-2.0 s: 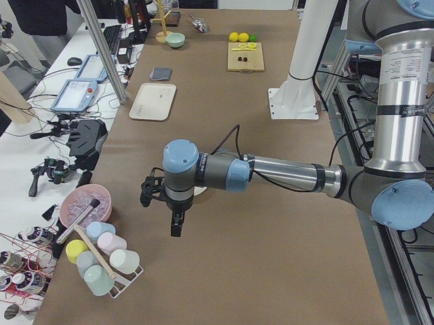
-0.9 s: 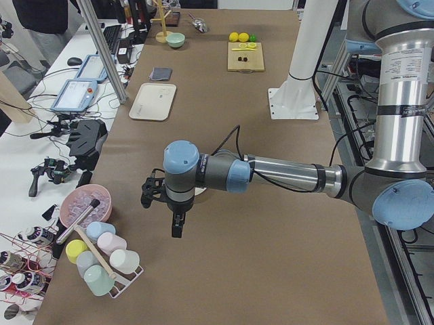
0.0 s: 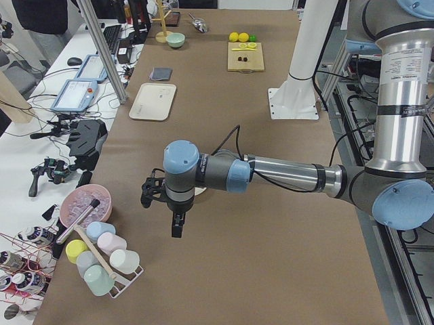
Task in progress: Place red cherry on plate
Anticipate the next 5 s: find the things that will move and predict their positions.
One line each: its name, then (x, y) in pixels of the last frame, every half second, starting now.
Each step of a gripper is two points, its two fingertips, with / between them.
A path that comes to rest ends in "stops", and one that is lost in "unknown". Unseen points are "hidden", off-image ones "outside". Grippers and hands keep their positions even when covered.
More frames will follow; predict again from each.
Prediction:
robot's left gripper: (178, 234)/(182, 210) (179, 235)/(183, 210) (178, 235)/(183, 210) (177, 234)/(182, 209) (178, 234)/(183, 210) (172, 222)/(178, 200) (176, 203)/(181, 183) (180, 200)/(184, 182) (186, 198)/(190, 180) (188, 202)/(192, 185) (190, 198)/(191, 192)

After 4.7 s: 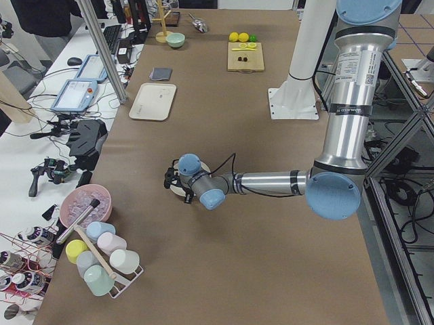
round cream plate: (189, 180) (190, 175) (191, 163) (194, 137) (198, 112) (202, 97) (208, 99) (213, 100) stops
robot's left gripper: (189, 201)/(193, 188) (189, 196)/(189, 194) (178, 183)/(178, 182) (169, 142)/(169, 141) (192, 113)/(191, 113) (212, 110)/(212, 109) (217, 112)/(216, 111) (213, 116)/(210, 105) (193, 121)/(192, 107) (168, 123)/(170, 108) (161, 129)/(165, 114)
robot's right gripper: outside outside outside outside outside outside outside (206, 17)/(208, 12) (214, 39)/(216, 34) (227, 52)/(229, 45) (238, 56)/(239, 48)

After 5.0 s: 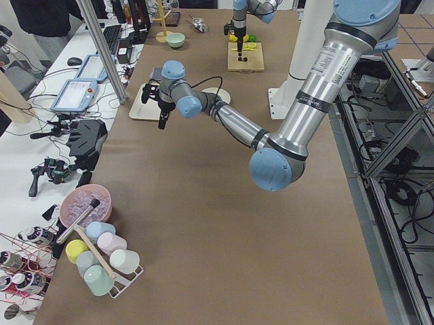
pair of dark red cherries: (243, 59) (243, 59) (242, 59) (240, 59) (228, 64) (215, 68) (214, 79) (215, 90) (216, 101) stops
robot's left gripper: (161, 129)/(165, 114) (161, 130)/(165, 115) (159, 130)/(164, 115) (156, 131)/(160, 116) (153, 142)/(159, 127) (144, 171)/(153, 155) (141, 201)/(153, 182) (143, 208)/(154, 189) (145, 213)/(156, 193) (156, 231)/(167, 209) (173, 237)/(181, 213)
robot's right gripper: (238, 56)/(239, 48) (243, 57)/(243, 52) (244, 58)/(244, 55) (243, 55)/(243, 55) (234, 53)/(234, 53) (218, 65)/(218, 65) (210, 82)/(210, 82) (216, 96)/(216, 96) (215, 97)/(215, 94) (207, 78)/(208, 71) (198, 43)/(199, 37)

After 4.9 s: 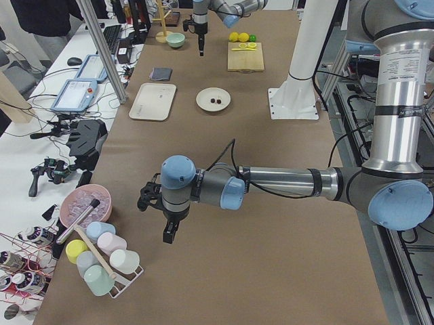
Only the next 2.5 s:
robot's left gripper: (171, 238)/(180, 214) (177, 236)/(183, 211) stops
robot's right gripper: (200, 54)/(200, 47) (201, 20)/(201, 14) (210, 5)/outside (213, 3)/outside stops

